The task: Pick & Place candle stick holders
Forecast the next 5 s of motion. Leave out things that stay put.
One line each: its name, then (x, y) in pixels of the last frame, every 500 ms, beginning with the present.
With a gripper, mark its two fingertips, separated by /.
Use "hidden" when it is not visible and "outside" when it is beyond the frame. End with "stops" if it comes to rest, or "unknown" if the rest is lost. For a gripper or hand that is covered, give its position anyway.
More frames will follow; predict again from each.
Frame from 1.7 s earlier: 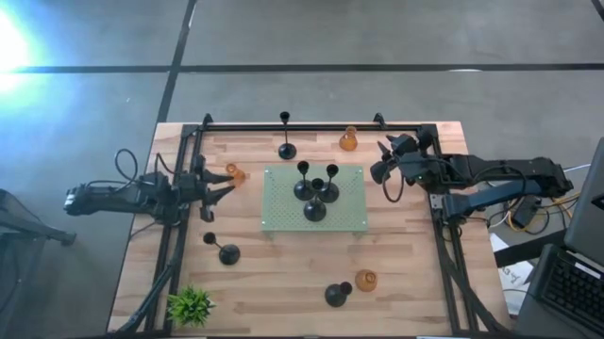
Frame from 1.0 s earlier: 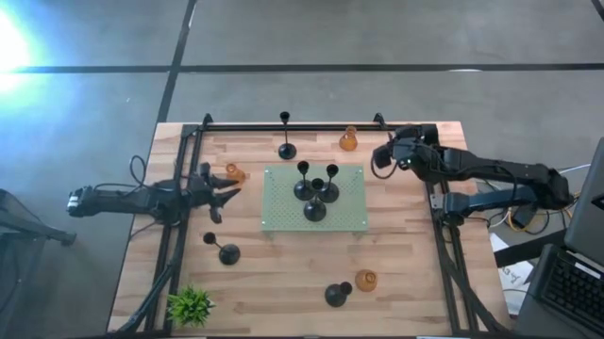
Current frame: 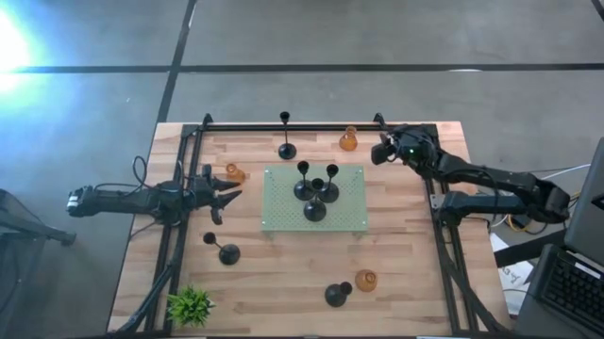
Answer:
robot's right gripper: (380, 134)/(387, 131) (375, 136)/(381, 132) (358, 134)/(365, 129) (356, 141)/(365, 132) (348, 143)/(356, 134) (342, 140)/(349, 132) (342, 136)/(348, 130) (342, 135)/(347, 130) (344, 133)/(347, 130) (346, 133)/(349, 129) (351, 135)/(353, 129)

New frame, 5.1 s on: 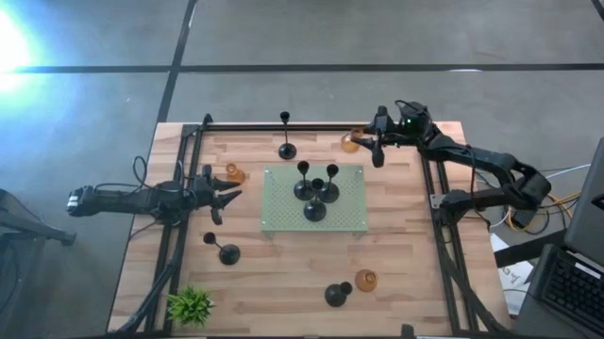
amber glass candle holder: (352, 141) (345, 148) (334, 153) (325, 160) (321, 166) stops
robot's right gripper: (351, 138)/(352, 131) (347, 144)/(345, 137) (335, 151)/(332, 145) (326, 157)/(322, 151) (323, 164)/(319, 158) (322, 166)/(318, 160) (319, 166)/(315, 160) (318, 167)/(313, 159) (318, 167)/(313, 158) (318, 166)/(312, 154) (322, 166)/(315, 154)

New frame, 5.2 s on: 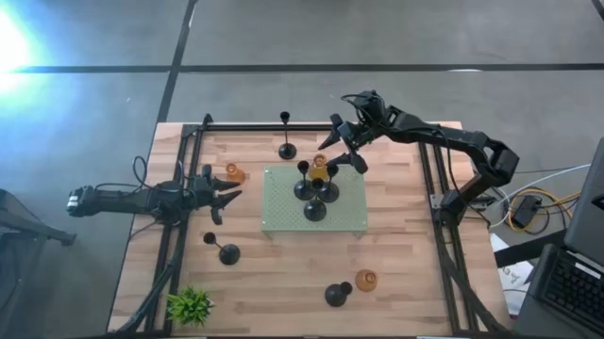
robot's right gripper: (325, 164)/(319, 150) (344, 160)/(340, 147) (371, 176)/(370, 168) (382, 205)/(381, 198) (386, 238)/(385, 234) (393, 258)/(393, 255) (394, 270)/(395, 267) (391, 280)/(393, 270) (382, 288)/(383, 272) (375, 284)/(377, 268) (366, 289)/(367, 271)

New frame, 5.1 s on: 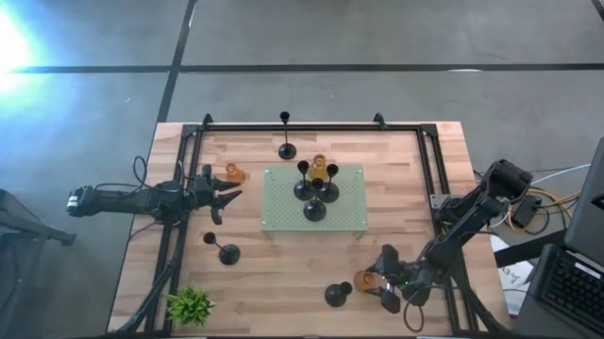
amber glass candle holder: (365, 281) (361, 280) (367, 274) (373, 268) (369, 241) (361, 226) (353, 215) (346, 208) (342, 208) stops
robot's right gripper: (364, 290)/(365, 272) (358, 285)/(360, 270) (356, 276)/(357, 269) (364, 272)/(365, 265) (365, 236)/(367, 229) (358, 232)/(359, 225) (348, 211)/(351, 204) (340, 207)/(343, 200) (336, 207)/(340, 200) stops

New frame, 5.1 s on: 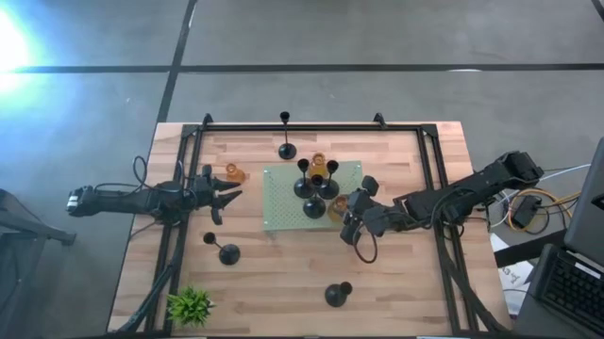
black candlestick holder: (338, 294) (338, 294) (338, 294) (338, 294) (338, 294) (338, 294) (338, 294) (346, 287) (360, 276) (377, 240) (381, 194)
robot's right gripper: (332, 208)/(337, 197) (332, 210)/(338, 195) (349, 222)/(353, 207) (371, 268)/(367, 256) (366, 280)/(364, 268) (350, 289)/(348, 277) (341, 295)/(338, 283) (338, 293)/(337, 288) (345, 284)/(345, 284) (388, 226)/(388, 226) (394, 177)/(394, 177)

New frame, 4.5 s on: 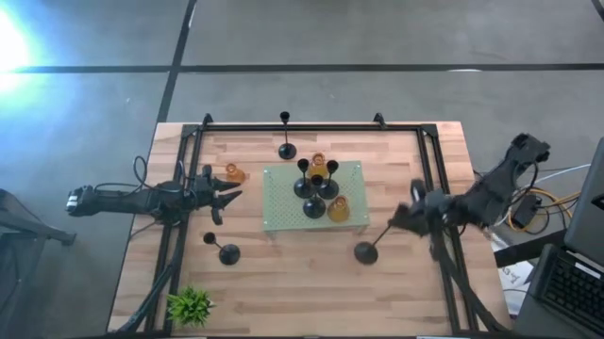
black candlestick holder: (377, 240) (381, 194) (374, 170) (361, 160) (355, 158) stops
robot's right gripper: (388, 226)/(388, 226) (394, 177)/(394, 177) (379, 154)/(379, 154) (364, 143)/(364, 143) (355, 141)/(355, 141) (352, 141)/(352, 140) (351, 142)/(351, 142) (355, 142)/(355, 142) (354, 143)/(354, 143) (353, 149)/(355, 141) (368, 160)/(370, 149)

